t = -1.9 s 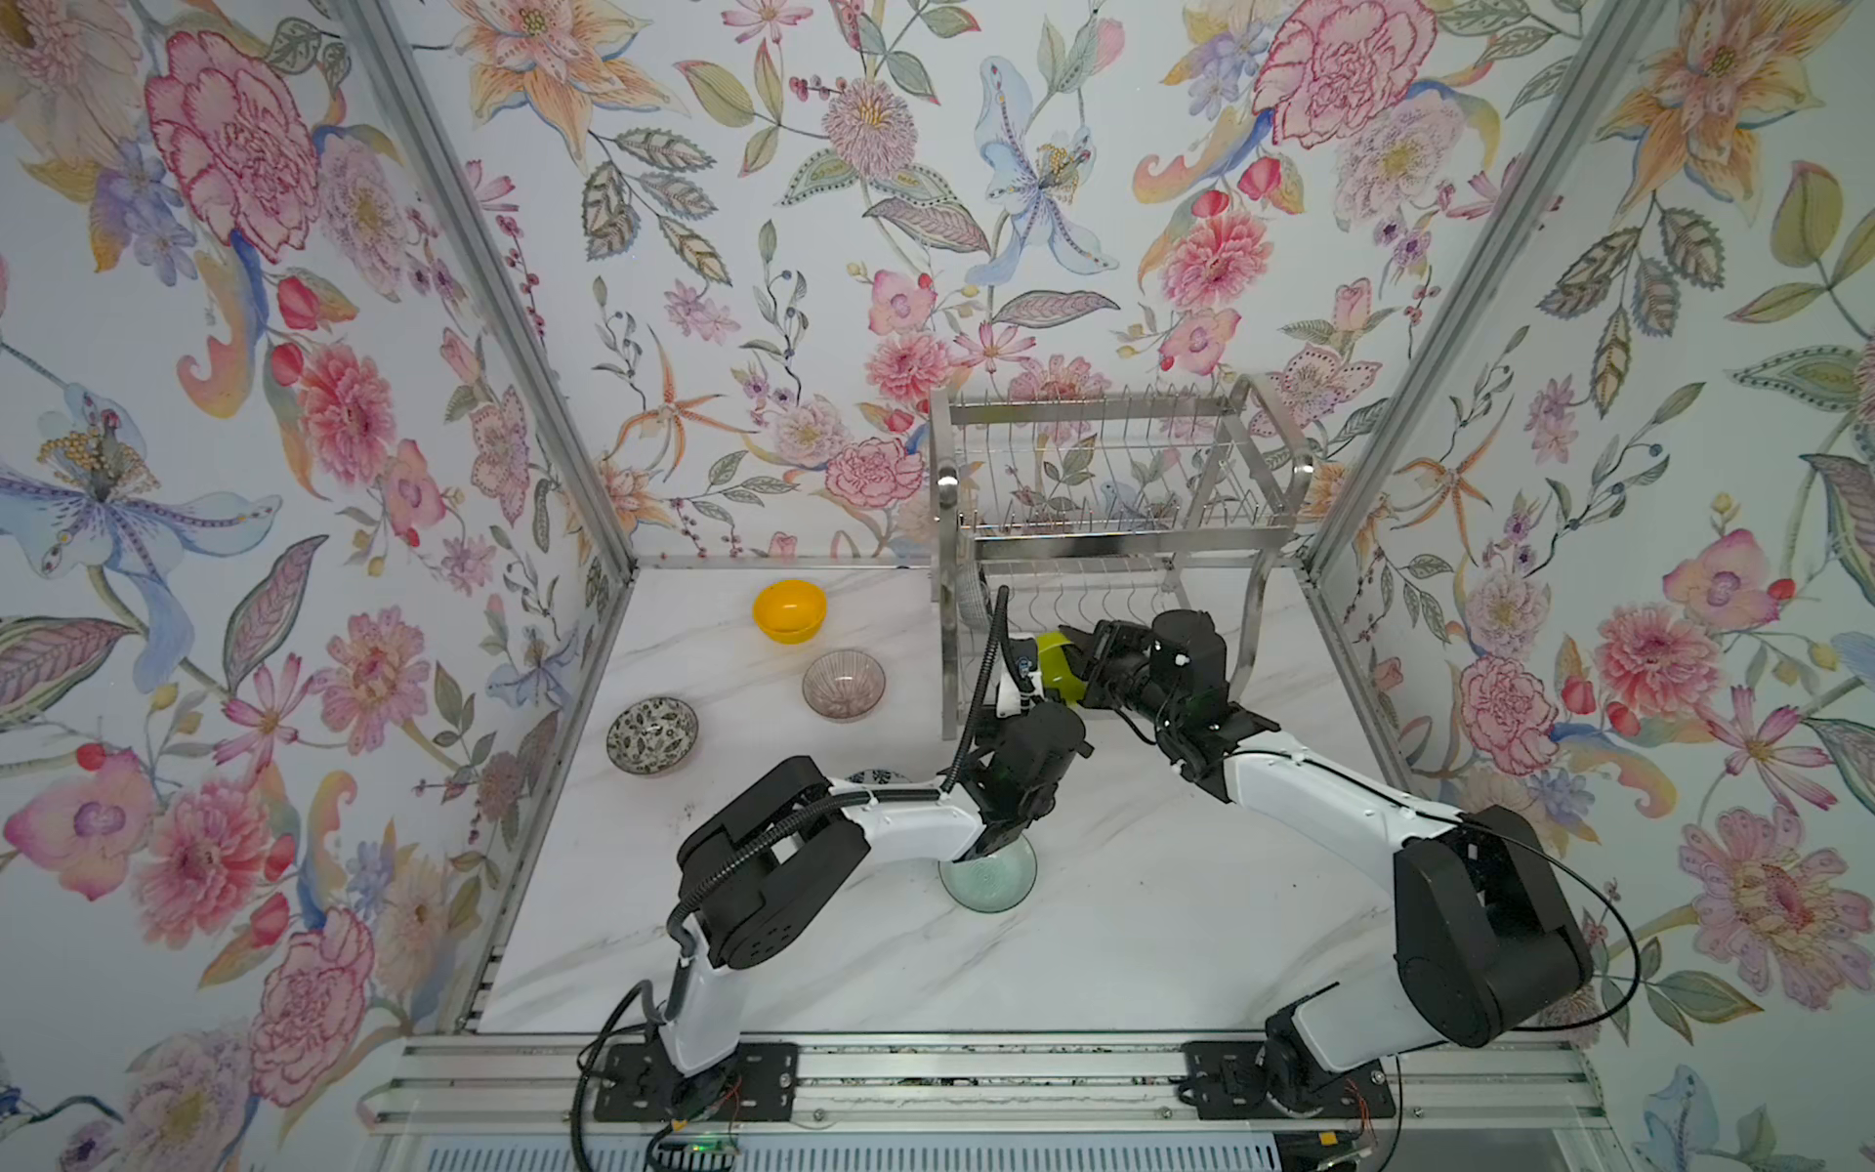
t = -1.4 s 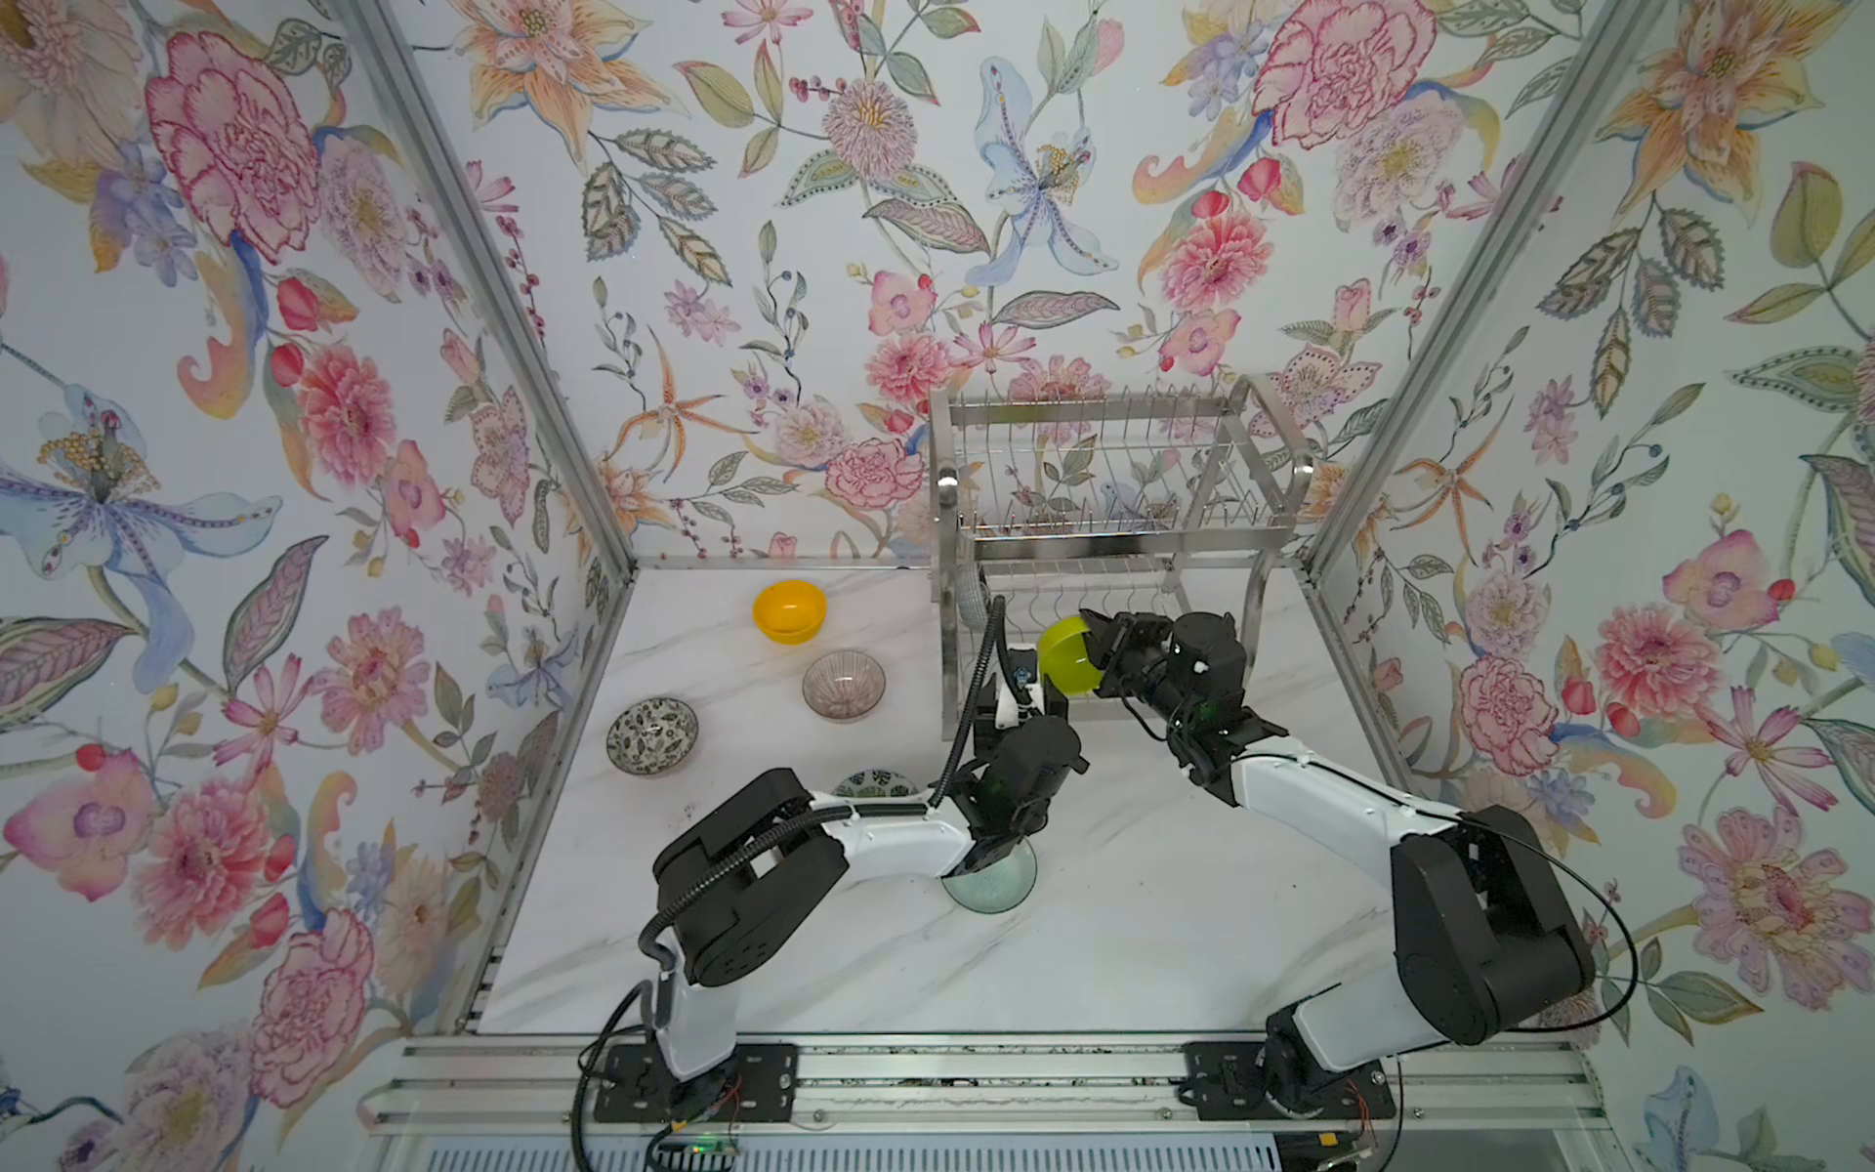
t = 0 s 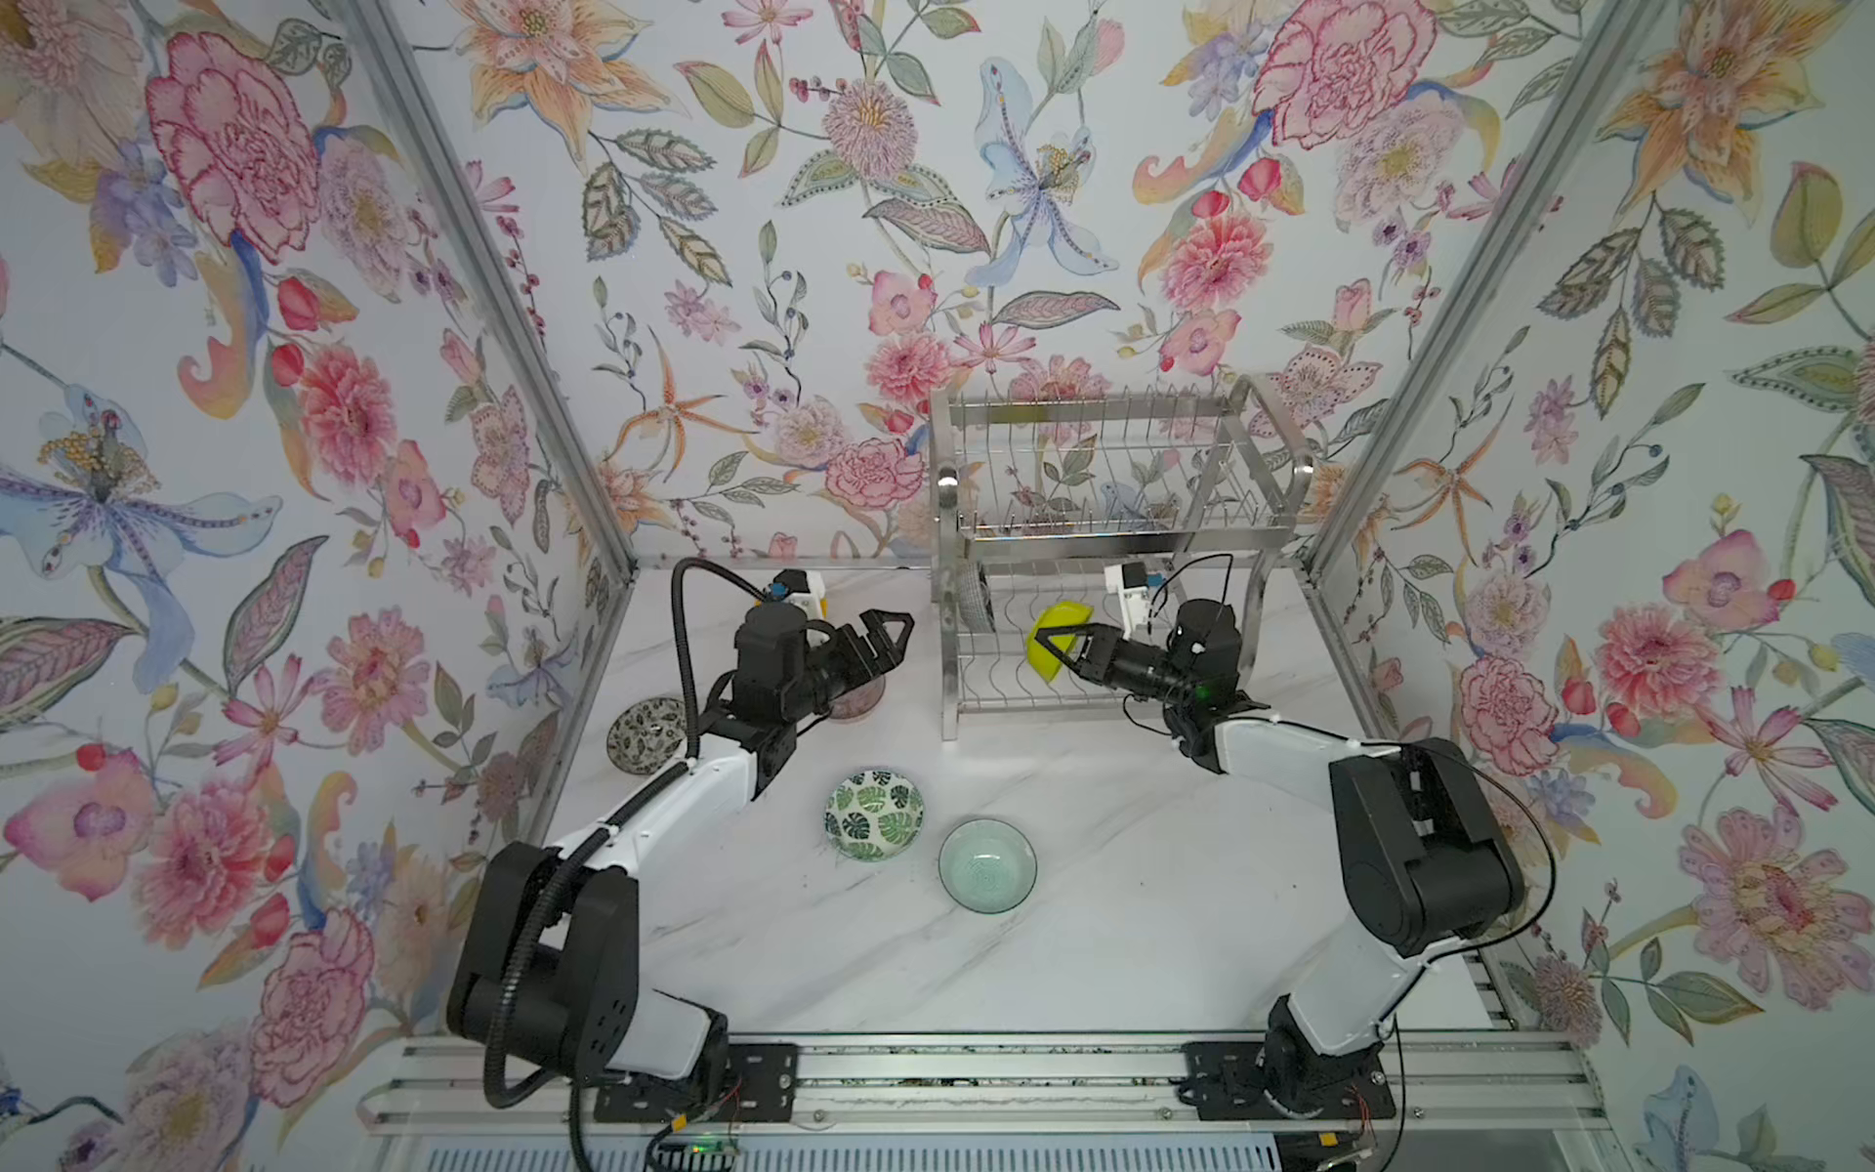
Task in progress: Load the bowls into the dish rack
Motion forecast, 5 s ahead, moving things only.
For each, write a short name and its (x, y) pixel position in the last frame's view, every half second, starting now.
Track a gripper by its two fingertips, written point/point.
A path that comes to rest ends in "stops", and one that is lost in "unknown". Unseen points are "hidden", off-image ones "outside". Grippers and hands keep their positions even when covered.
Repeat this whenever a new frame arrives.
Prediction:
lime green bowl: (1058, 639) (1043, 619) (1028, 599) (1015, 584) (1008, 589) stops
robot's left gripper: (863, 647)/(912, 620) (885, 602)/(933, 575) (888, 595)/(940, 574) (891, 611)/(942, 592) stops
robot's right gripper: (1038, 634)/(1040, 635) (1021, 594)/(1023, 595) (1017, 576)/(1018, 577) (1004, 574)/(1005, 574) (997, 580)/(998, 581) stops

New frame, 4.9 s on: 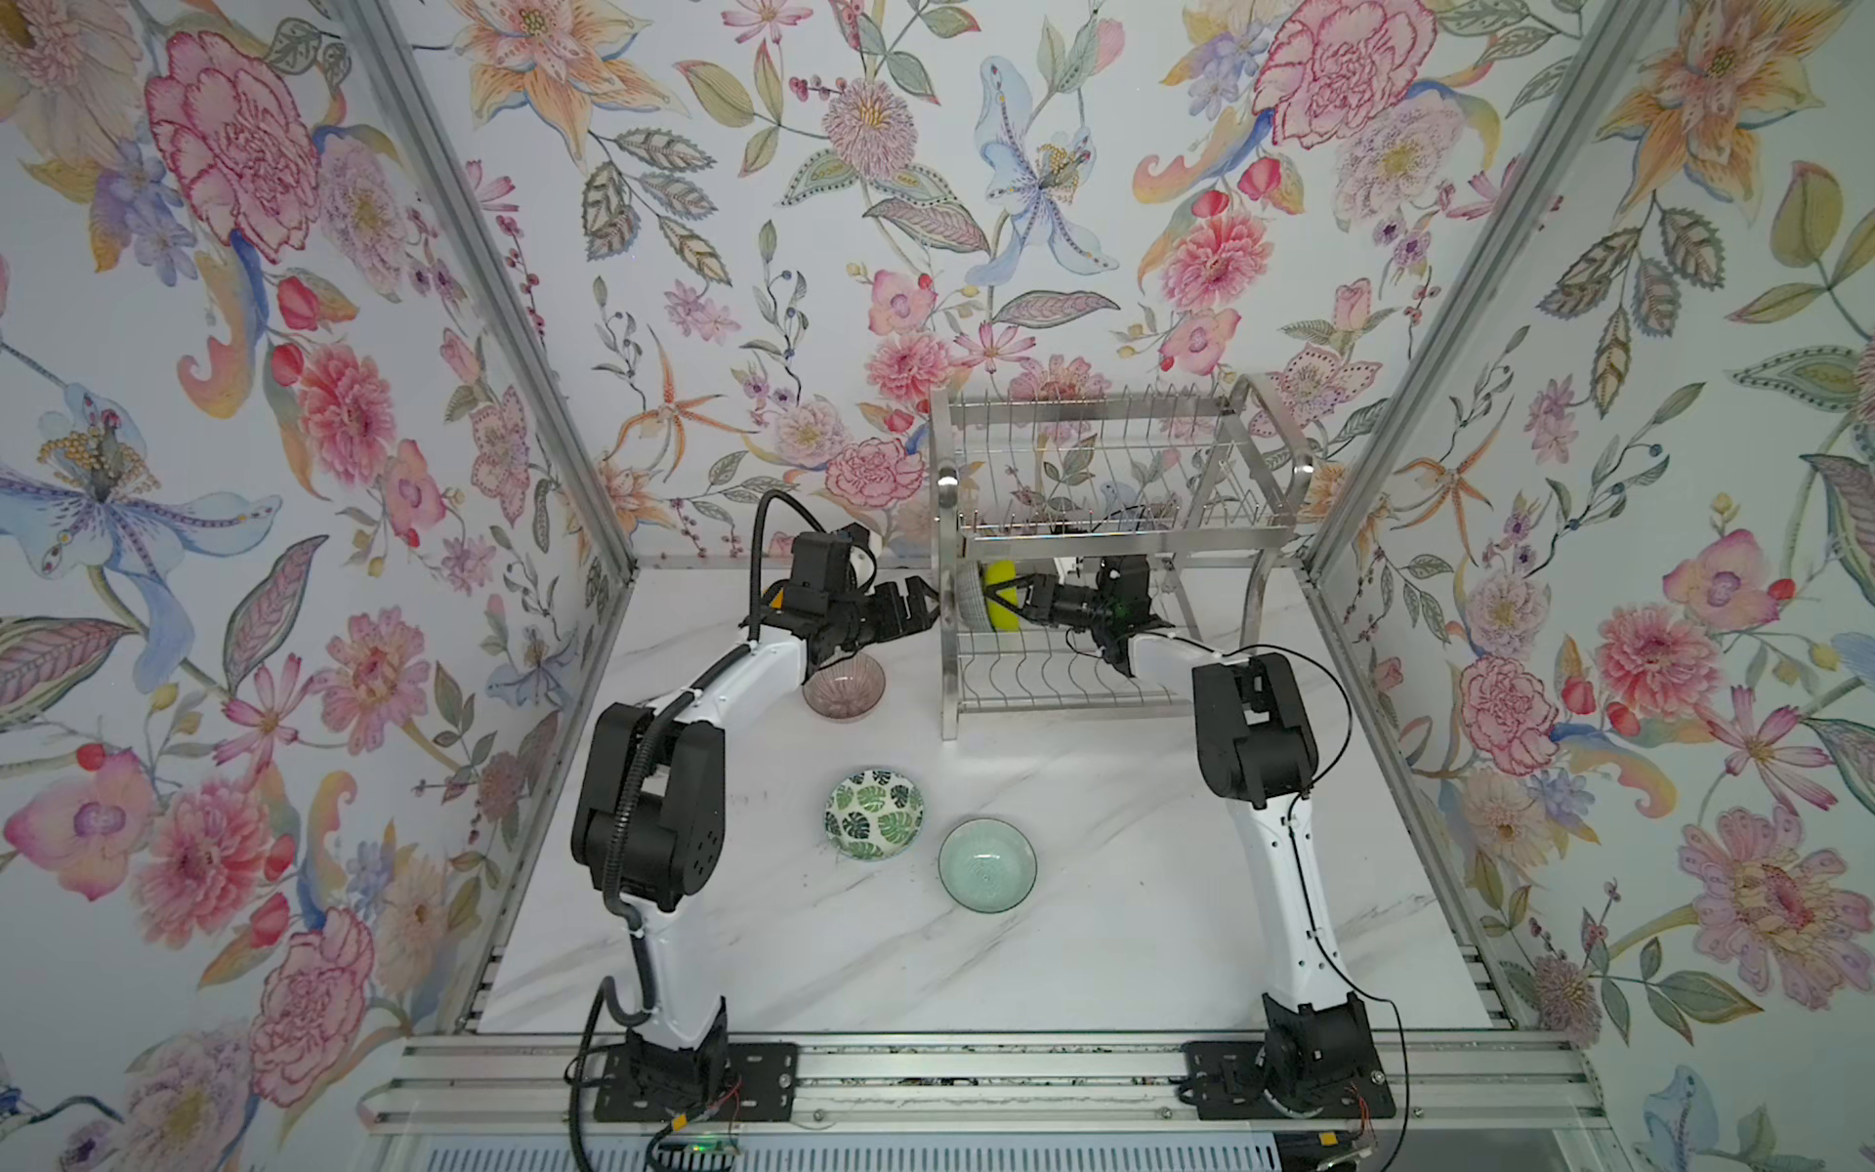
robot's left gripper: (894, 619)/(947, 603) (893, 619)/(946, 603) (894, 619)/(946, 603) (893, 619)/(946, 603) (894, 619)/(947, 603) (895, 619)/(948, 604) (893, 619)/(947, 603) (890, 619)/(944, 604) (866, 631)/(924, 613) (805, 644)/(872, 620) (802, 765)/(860, 741)
robot's right gripper: (986, 590)/(989, 592) (985, 592)/(990, 594) (989, 596)/(995, 599) (999, 588)/(1004, 590) (1004, 583)/(1005, 584) (1000, 587)/(1001, 588) (993, 592)/(998, 592) (1007, 591)/(1017, 593) (1028, 588)/(1047, 594) (1050, 605)/(1071, 616) (1023, 654)/(1064, 654)

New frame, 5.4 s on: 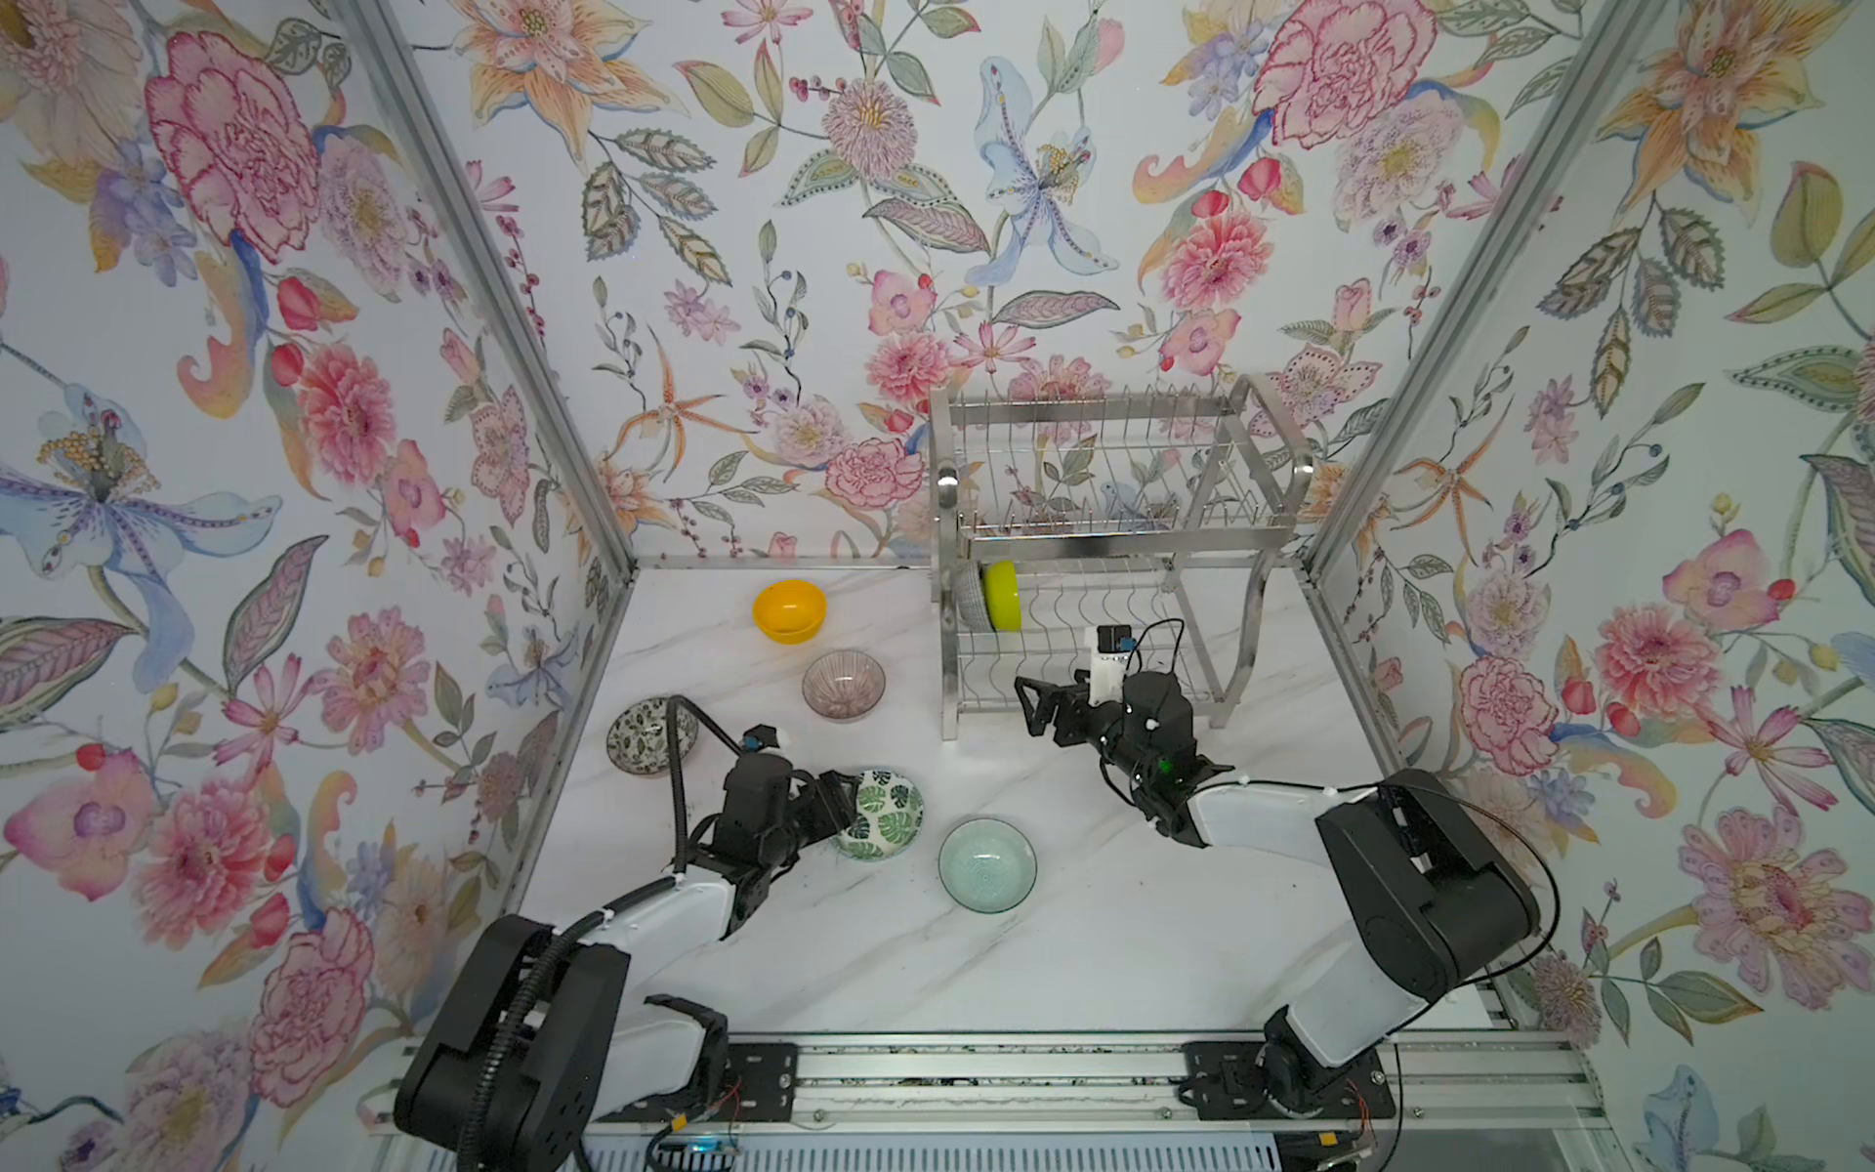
green leaf-patterned bowl: (873, 812) (873, 812) (876, 812) (876, 809) (874, 799) (866, 752) (932, 720) (1069, 706) (1105, 682) stops
robot's left gripper: (814, 802)/(858, 784) (834, 809)/(863, 800) (843, 816)/(858, 812) (849, 816)/(856, 814) (848, 819)/(854, 817) (826, 772)/(833, 770) (878, 716)/(886, 715) (1019, 688)/(1027, 689) (1050, 655)/(1057, 657) stops
robot's right gripper: (1017, 682)/(1073, 675) (1003, 724)/(1069, 706) (989, 742)/(1057, 716) (990, 737)/(1058, 712) (990, 733)/(1059, 709) (1029, 681)/(1104, 684) (1160, 639)/(1207, 690) (1192, 627)/(1201, 699) (1196, 620)/(1174, 692) (1142, 623)/(1123, 679) (1119, 615)/(1103, 655)

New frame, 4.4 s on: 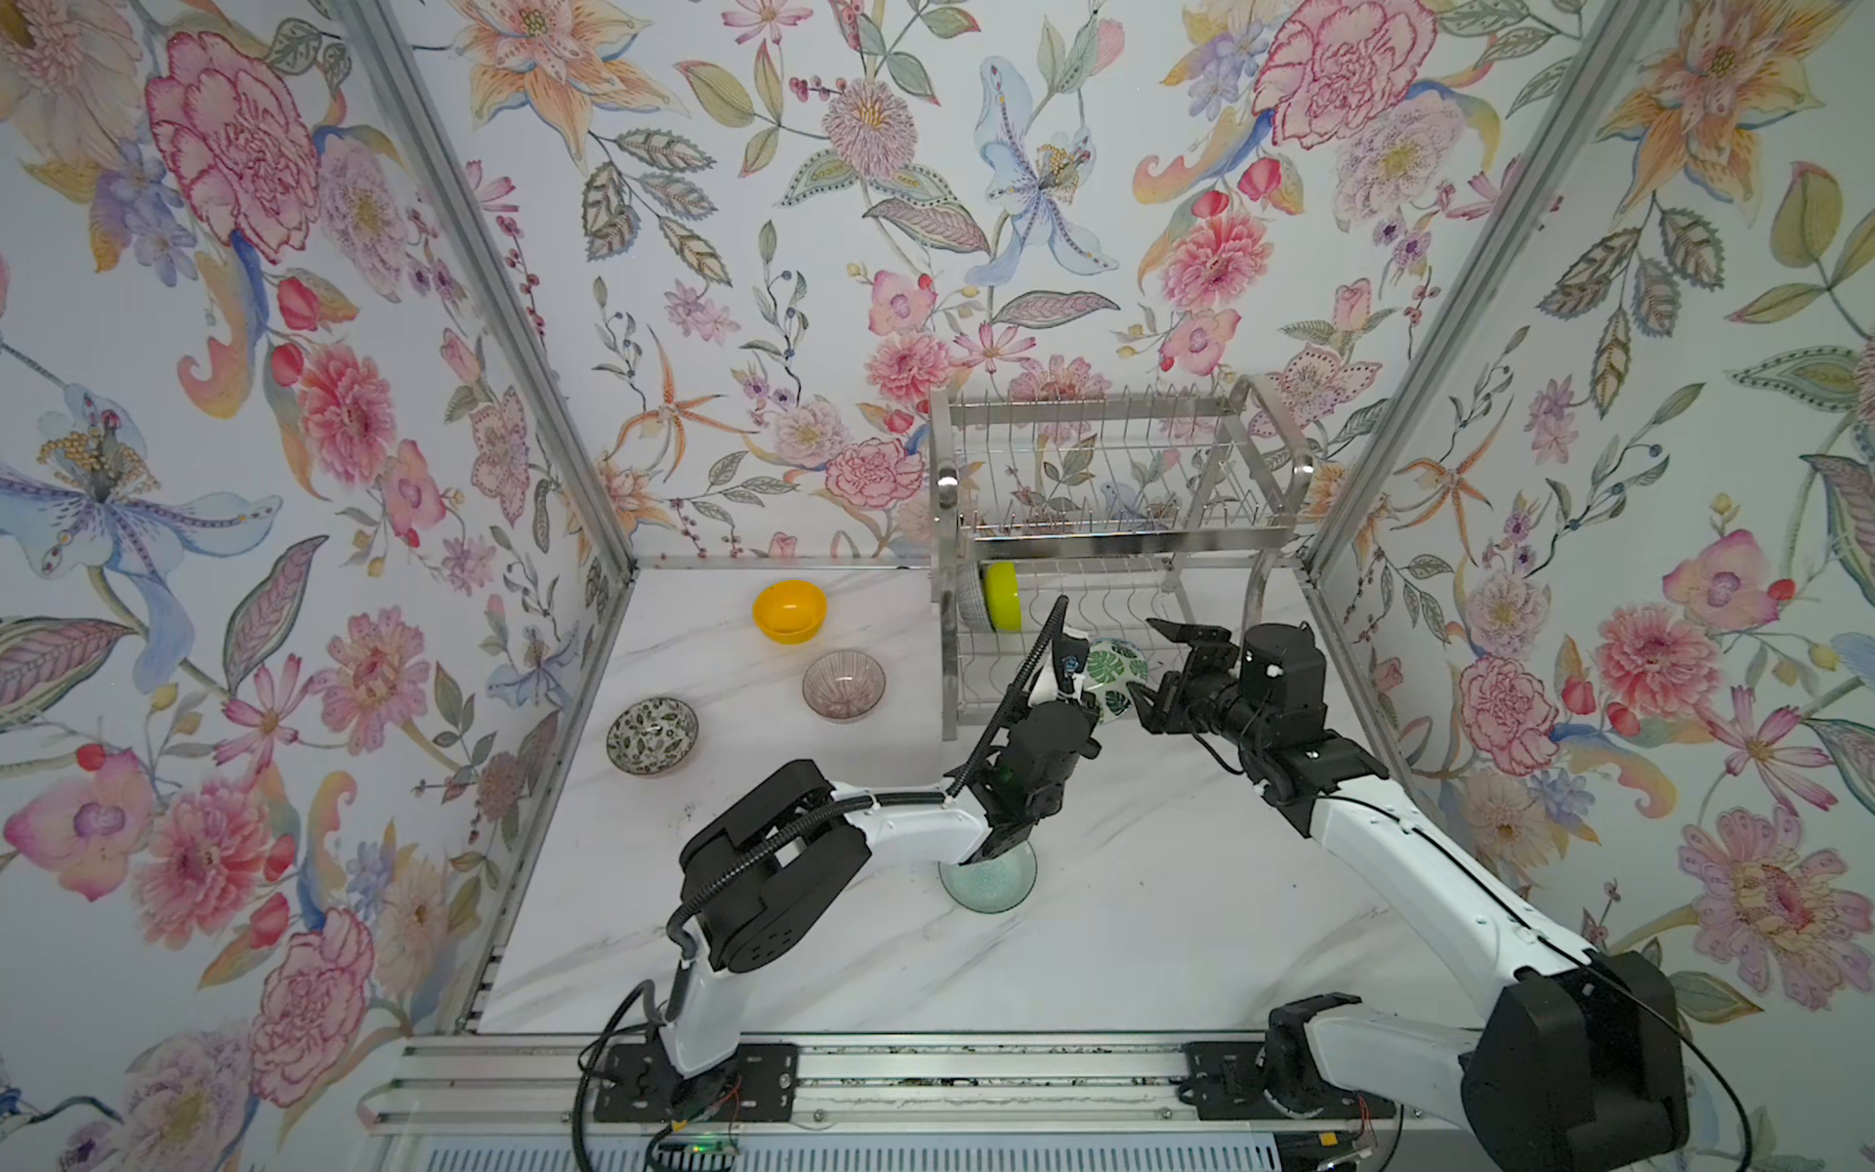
green leaf-patterned bowl: (1105, 680) (1097, 683) (1092, 685) (1088, 683) (1099, 680) (1110, 659) (1107, 643) (1087, 609) (1062, 590) (1050, 586) (1038, 586)
robot's left gripper: (1055, 655)/(1063, 657) (1053, 664)/(1060, 666) (1049, 666)/(1056, 669) (1046, 667)/(1054, 669) (1026, 662)/(1081, 676) (992, 656)/(1067, 669) (989, 678)/(1056, 682) (992, 677)/(1058, 675) (971, 674)/(1038, 660) stops
robot's right gripper: (1150, 621)/(1130, 681) (1119, 614)/(1103, 657) (1103, 634)/(1096, 652) (1096, 638)/(1094, 646) (1112, 638)/(1110, 642) (1127, 616)/(1127, 619) (1098, 622)/(1098, 624) (1076, 594)/(1077, 595) (1058, 571)/(1059, 572) (1048, 568)/(1048, 569) (1037, 567)/(1037, 568)

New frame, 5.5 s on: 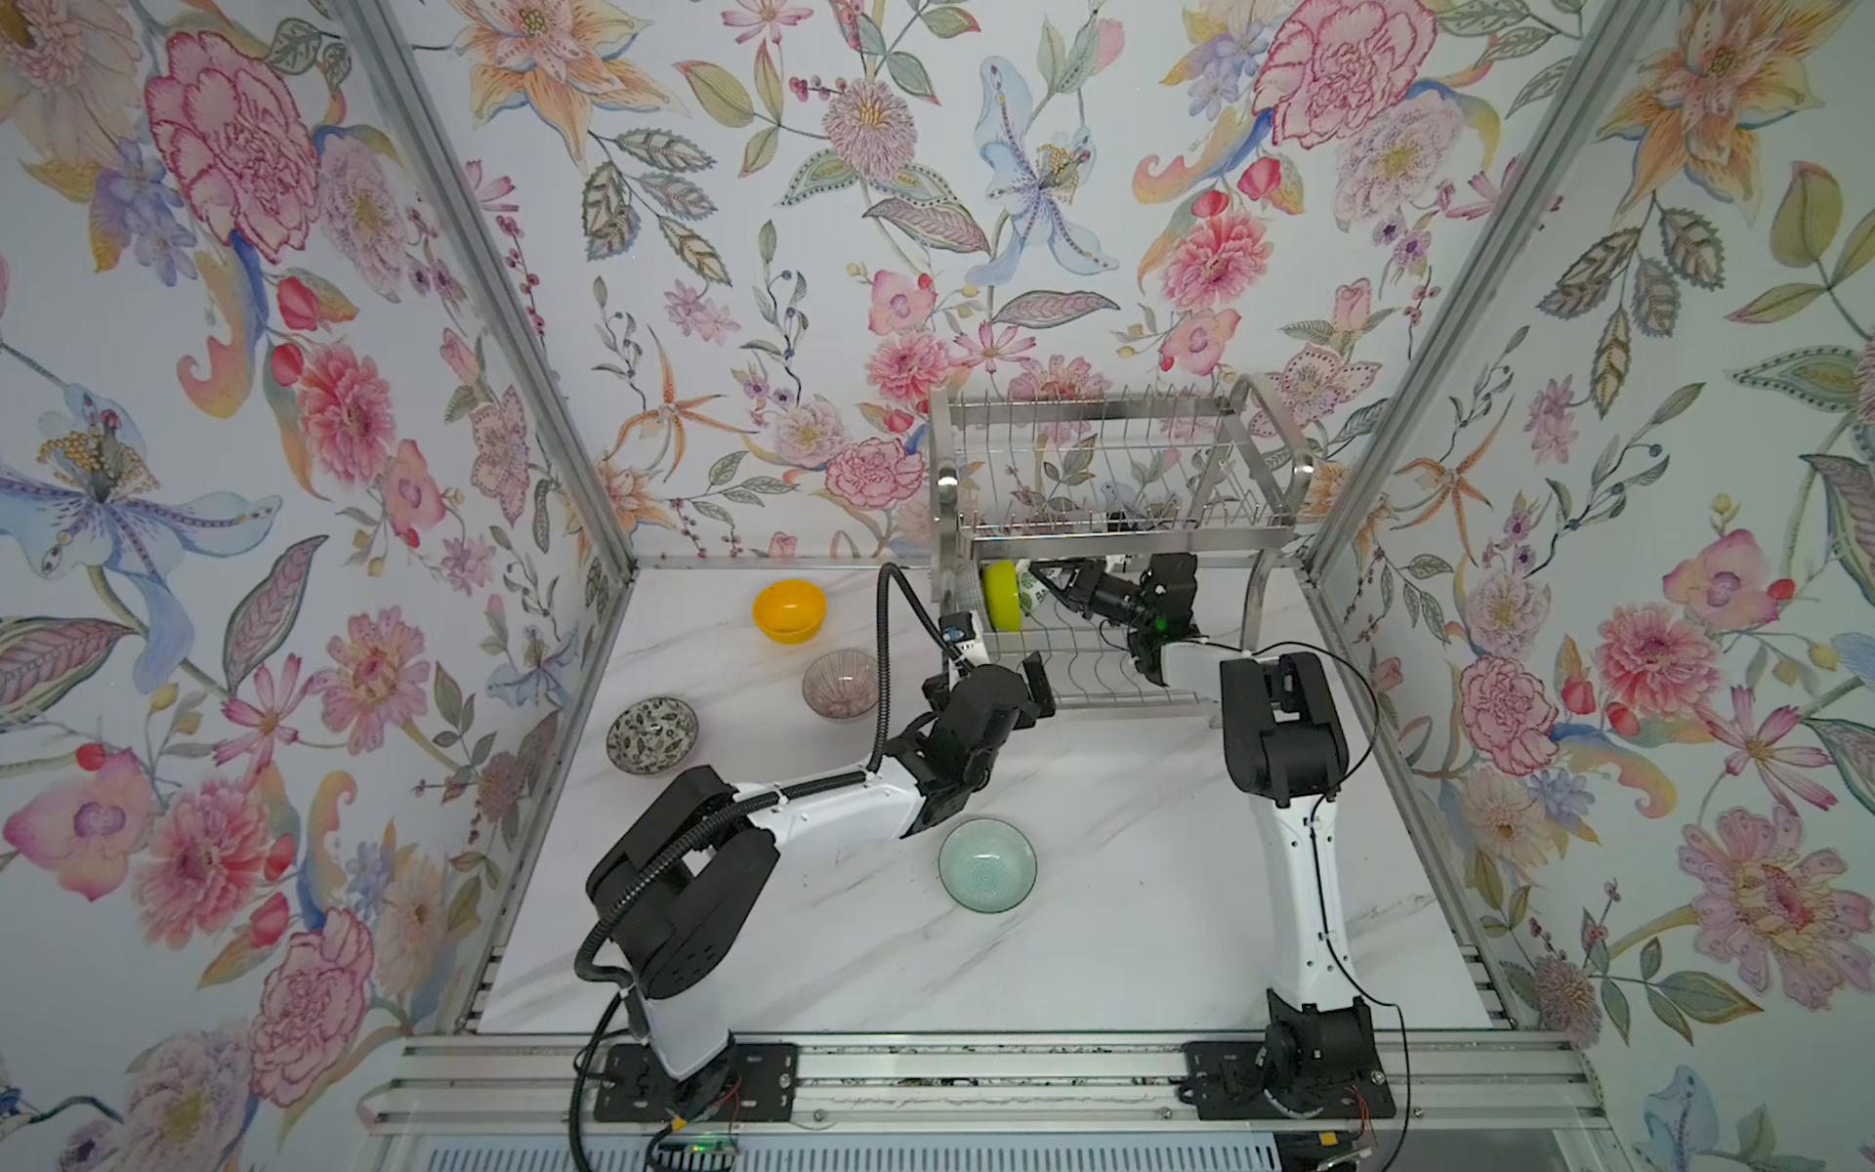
robot's left gripper: (968, 670)/(1040, 658) (967, 670)/(1040, 658) (965, 674)/(1037, 663) (959, 672)/(1032, 660) (958, 675)/(1030, 663) (955, 678)/(1027, 666) (960, 681)/(1033, 670) (954, 682)/(1027, 671) (940, 698)/(1014, 686) (914, 706)/(989, 691) (887, 733)/(961, 718)
robot's right gripper: (1029, 566)/(1030, 567) (1017, 581)/(1018, 582) (1013, 584)/(1014, 585) (1011, 584)/(1014, 587) (1010, 585)/(1016, 588) (1011, 582)/(1019, 587) (1012, 577)/(1020, 583) (1013, 582)/(1024, 589) (1020, 583)/(1037, 594) (1031, 606)/(1058, 623) (1039, 636)/(1080, 650)

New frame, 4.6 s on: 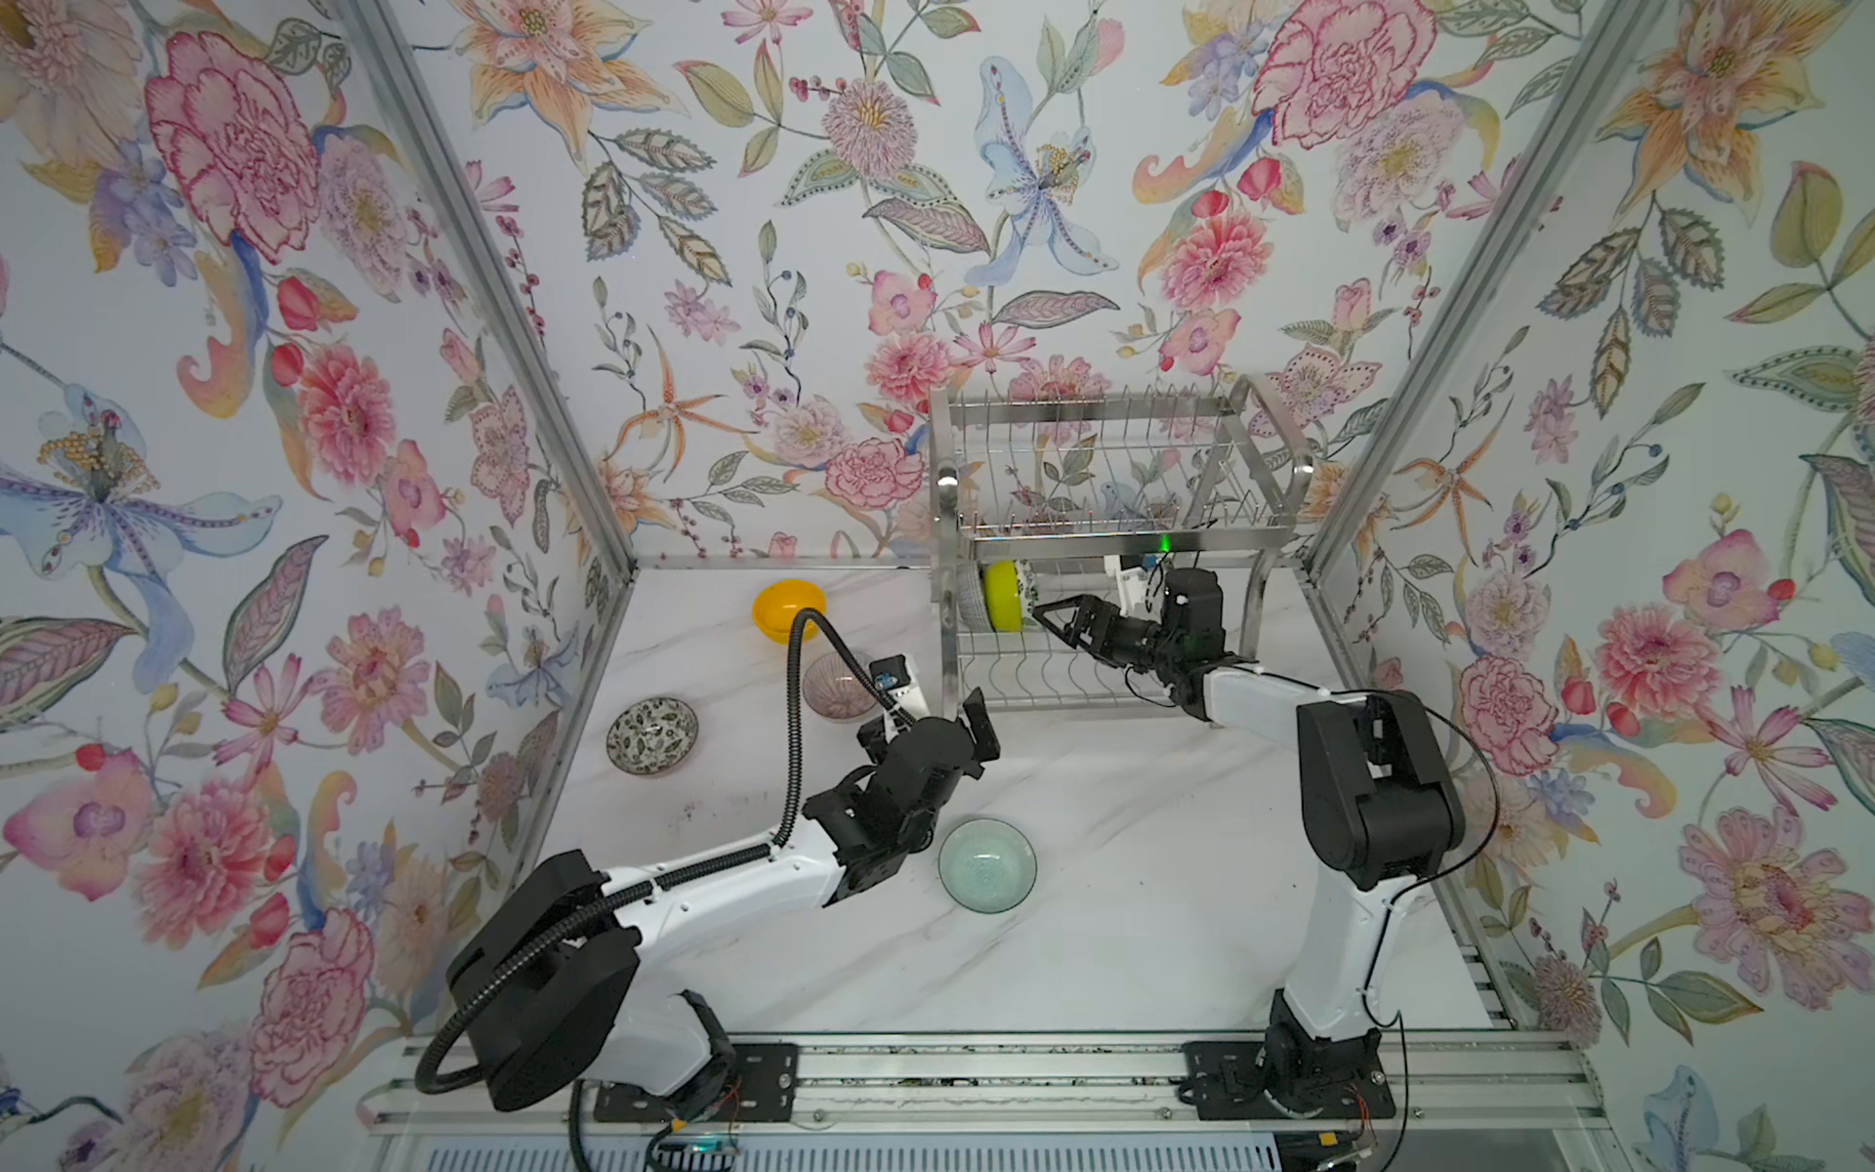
pale teal bowl: (987, 864) (987, 864) (987, 864) (987, 864) (987, 864) (991, 845) (1017, 824) (1055, 790) (1040, 759) (1025, 727) (1018, 707)
robot's left gripper: (906, 710)/(982, 695) (887, 739)/(961, 726) (876, 771)/(943, 755) (884, 801)/(937, 775) (897, 804)/(944, 776) (898, 804)/(944, 776) (901, 808)/(948, 780) (917, 797)/(964, 770) (943, 759)/(995, 739) (974, 731)/(1036, 726) (985, 732)/(1023, 729)
robot's right gripper: (1035, 611)/(1063, 627) (1039, 650)/(1084, 663) (1042, 741)/(1101, 754) (1011, 814)/(1057, 819) (1009, 845)/(1038, 846) (1014, 844)/(1024, 844) (1032, 828)/(1039, 828) (1123, 789)/(1130, 790) (1137, 748)/(1144, 750) (1071, 712)/(1078, 713) (1045, 699)/(1051, 699)

